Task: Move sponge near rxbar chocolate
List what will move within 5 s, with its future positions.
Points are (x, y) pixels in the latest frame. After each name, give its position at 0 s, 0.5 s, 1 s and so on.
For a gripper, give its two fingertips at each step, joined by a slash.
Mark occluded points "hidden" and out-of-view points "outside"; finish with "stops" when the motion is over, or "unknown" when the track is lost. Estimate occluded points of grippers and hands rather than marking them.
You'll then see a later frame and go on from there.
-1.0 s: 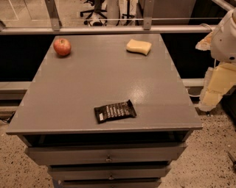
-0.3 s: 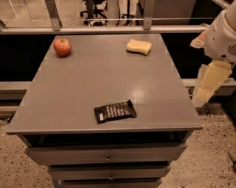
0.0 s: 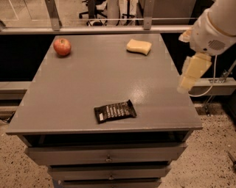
yellow sponge: (139, 47) (139, 47) (139, 47) (139, 47) (139, 47) (139, 47) (137, 47) (136, 47) (137, 49) (144, 56) (149, 65)
robot gripper: (181, 91)/(179, 39) (159, 70)/(166, 28) (150, 62)/(160, 28) (142, 57)/(155, 29) (135, 54)/(150, 31) (131, 54)/(143, 36) (133, 53)/(137, 42) (132, 52)/(136, 43) (135, 54)/(138, 45) (143, 62)/(145, 51) (149, 72)/(148, 58)

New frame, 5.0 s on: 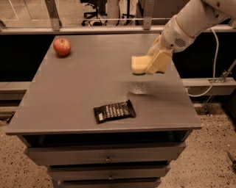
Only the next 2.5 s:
yellow sponge: (149, 65) (147, 78) (145, 92) (147, 94) (148, 97) (149, 98)
robot gripper: (149, 72)/(148, 58) (148, 87)/(145, 71) (147, 101)/(142, 84) (149, 108)/(143, 79) (152, 114)/(143, 73) (153, 118)/(143, 69)

